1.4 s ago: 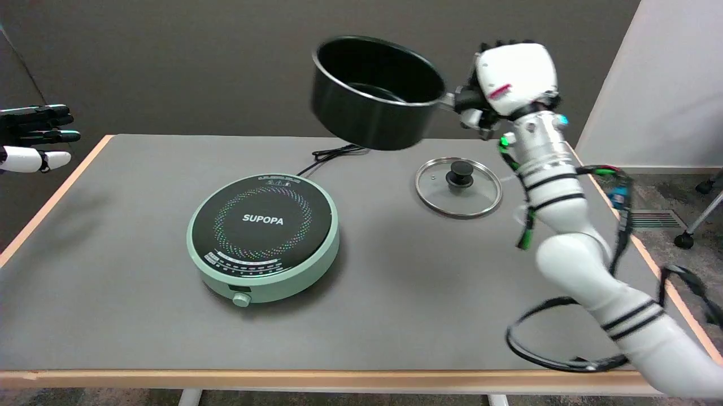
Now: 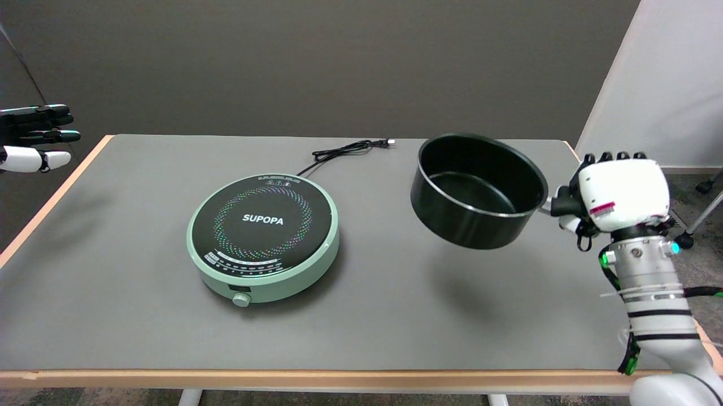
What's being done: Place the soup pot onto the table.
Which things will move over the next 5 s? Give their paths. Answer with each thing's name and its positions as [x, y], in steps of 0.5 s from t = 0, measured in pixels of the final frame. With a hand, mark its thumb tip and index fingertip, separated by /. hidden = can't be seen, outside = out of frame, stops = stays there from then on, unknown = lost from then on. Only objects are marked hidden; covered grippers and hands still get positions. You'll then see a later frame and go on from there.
black soup pot with handle: [482, 191] [474, 208] [465, 225] [461, 236] [459, 243] [456, 250] stops
right robot hand: [564, 217]/[564, 194] [552, 234]/[551, 212] [540, 252]/[539, 231] [534, 262]/[533, 240] [531, 266]/[531, 244] [529, 270]/[529, 248] [523, 288]/[528, 178] [519, 283]/[523, 156] [504, 281]/[534, 139] [502, 283]/[561, 142] [489, 219]/[581, 105]

